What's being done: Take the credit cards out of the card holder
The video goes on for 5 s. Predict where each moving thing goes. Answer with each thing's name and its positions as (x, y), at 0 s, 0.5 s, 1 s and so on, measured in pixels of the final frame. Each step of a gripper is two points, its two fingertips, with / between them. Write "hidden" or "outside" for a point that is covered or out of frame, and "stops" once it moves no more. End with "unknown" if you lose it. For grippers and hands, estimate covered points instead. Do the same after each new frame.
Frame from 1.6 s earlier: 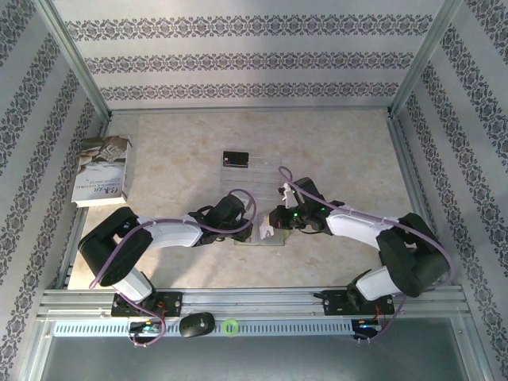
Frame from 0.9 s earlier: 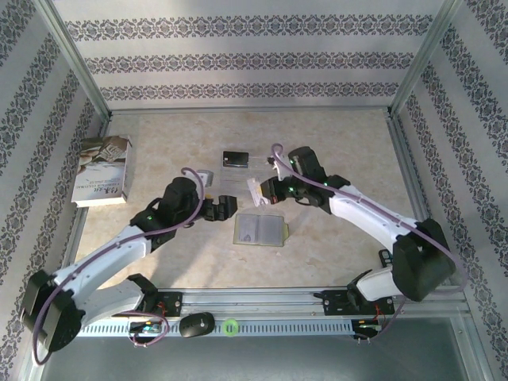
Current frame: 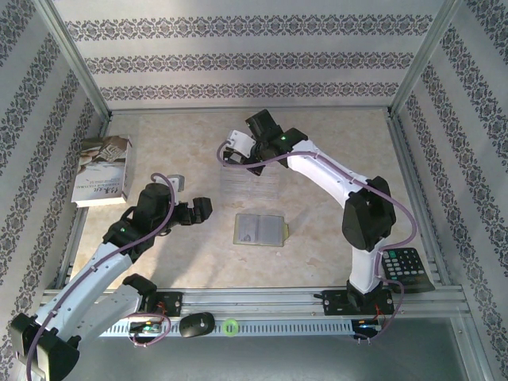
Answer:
card holder with clear sleeves: (260, 230) (260, 230) (260, 230) (260, 230) (260, 230) (260, 230) (260, 230) (259, 230) (256, 230) (250, 229) (249, 228)
white patterned credit card: (248, 229) (248, 229) (248, 229) (248, 229) (248, 229) (248, 229) (248, 229) hidden hidden (238, 226) (237, 227)
robot's left gripper: (183, 203)/(208, 203) (181, 206)/(207, 205) (180, 207)/(206, 206) (180, 208)/(206, 206) (179, 208)/(205, 206) (179, 206)/(205, 204) (173, 209)/(195, 200) (183, 215)/(201, 206) (193, 219)/(205, 213) (221, 231)/(227, 230) (233, 229)/(235, 229)
robot's right gripper: (245, 159)/(245, 159) (259, 152)/(259, 152) (265, 152)/(265, 152) (266, 155)/(266, 155) (265, 160)/(265, 160) (260, 157)/(263, 147) (237, 187)/(246, 179) (238, 236)/(247, 228) (243, 229)/(243, 229) (237, 225)/(237, 225) (240, 228)/(240, 228)

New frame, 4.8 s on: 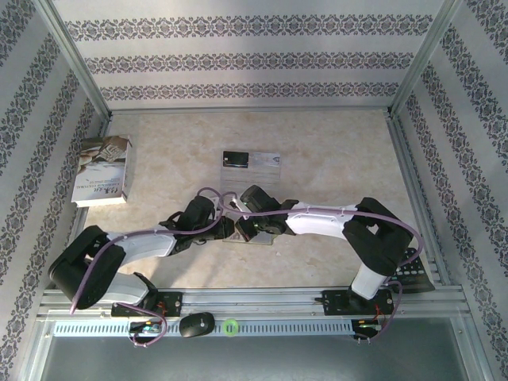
robot's left gripper: (231, 227)/(234, 227) (234, 229)/(234, 229) (235, 230)/(237, 229) (264, 232)/(267, 232) (245, 220)/(255, 222) (223, 221)/(239, 224) (230, 227)/(242, 231) (227, 228)/(241, 231) (229, 227)/(243, 231) stops
robot's right gripper: (239, 227)/(239, 227) (247, 225)/(247, 225) (261, 212)/(269, 210) (268, 206)/(275, 205) (267, 209)/(273, 209) (251, 222)/(256, 221) (251, 222)/(256, 221) (249, 226)/(253, 225) (254, 223)/(259, 222) (253, 229)/(256, 228) (251, 223)/(254, 224)

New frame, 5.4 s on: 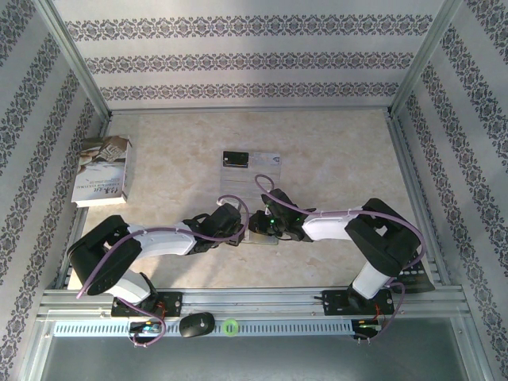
robot's left gripper: (232, 229)/(241, 231) (231, 230)/(241, 232) (218, 228)/(226, 229) (219, 227)/(228, 228) (224, 229)/(238, 231) (225, 229)/(234, 231) (225, 229)/(237, 230) (231, 225)/(240, 226) (231, 225)/(239, 226) (230, 230)/(244, 234) (231, 229)/(240, 232)

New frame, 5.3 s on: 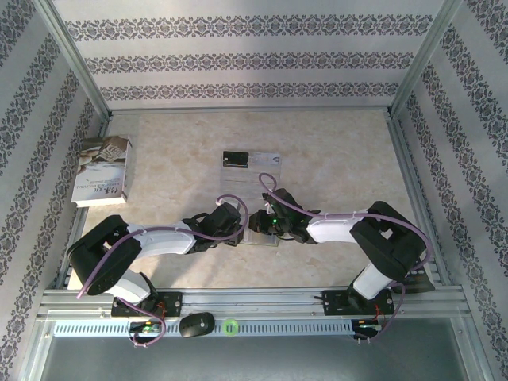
robot's left gripper: (231, 230)/(240, 232) (231, 230)/(239, 232) (231, 230)/(239, 231) (231, 230)/(239, 231) (231, 230)/(239, 230) (231, 230)/(242, 231) (230, 228)/(240, 229) (228, 229)/(237, 231) (242, 225)/(244, 226) stops
robot's right gripper: (249, 224)/(251, 224) (251, 225)/(253, 226) (250, 225)/(252, 226) (250, 225)/(252, 226) (248, 225)/(250, 226) (250, 225)/(250, 225) (255, 227)/(255, 227) (261, 225)/(263, 226) (256, 223)/(260, 223) (256, 225)/(261, 226) (254, 226)/(259, 227)

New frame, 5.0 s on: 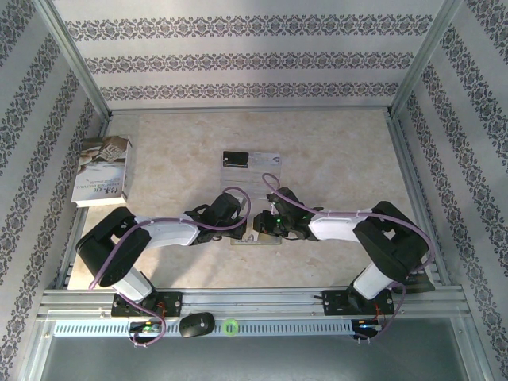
white patterned credit card: (252, 229) (256, 228) (268, 217) (260, 159) (266, 159) hidden hidden hidden hidden (266, 160) hidden
robot's left gripper: (244, 227)/(244, 227) (243, 226)/(244, 227) (235, 215)/(247, 218) (209, 204)/(232, 205) (197, 211)/(222, 210) (187, 208)/(214, 206) (185, 210)/(212, 206) (185, 210)/(211, 207) (186, 211)/(212, 207) (186, 212)/(212, 208) (185, 208)/(209, 203)
robot's right gripper: (254, 226)/(259, 227) (260, 224)/(260, 224) (268, 212)/(269, 212) (263, 158)/(263, 158) (261, 147)/(261, 147) (264, 155)/(264, 155) (265, 155)/(265, 155) (265, 158)/(265, 158) (265, 159)/(265, 159) (263, 158)/(264, 151) (246, 151)/(253, 142)

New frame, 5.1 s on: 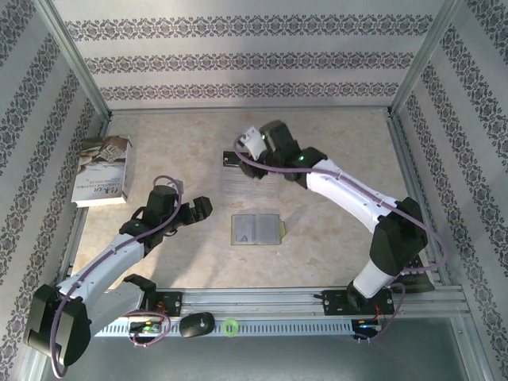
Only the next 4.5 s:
robot's left gripper: (185, 211)/(208, 204) (183, 210)/(204, 204) (185, 210)/(203, 205) (209, 220)/(217, 219) (229, 232)/(229, 232) (233, 232)/(234, 232) (236, 233)/(236, 233) (236, 234)/(236, 234) (235, 233)/(236, 233) (247, 228)/(249, 229)
robot's right gripper: (242, 164)/(250, 156) (231, 237)/(239, 229) (238, 235)/(241, 232) (239, 230)/(239, 230) (238, 229)/(238, 229) (238, 230)/(239, 230) (243, 230)/(243, 230) (263, 228)/(270, 227) (245, 216)/(248, 215) (267, 212)/(271, 212)

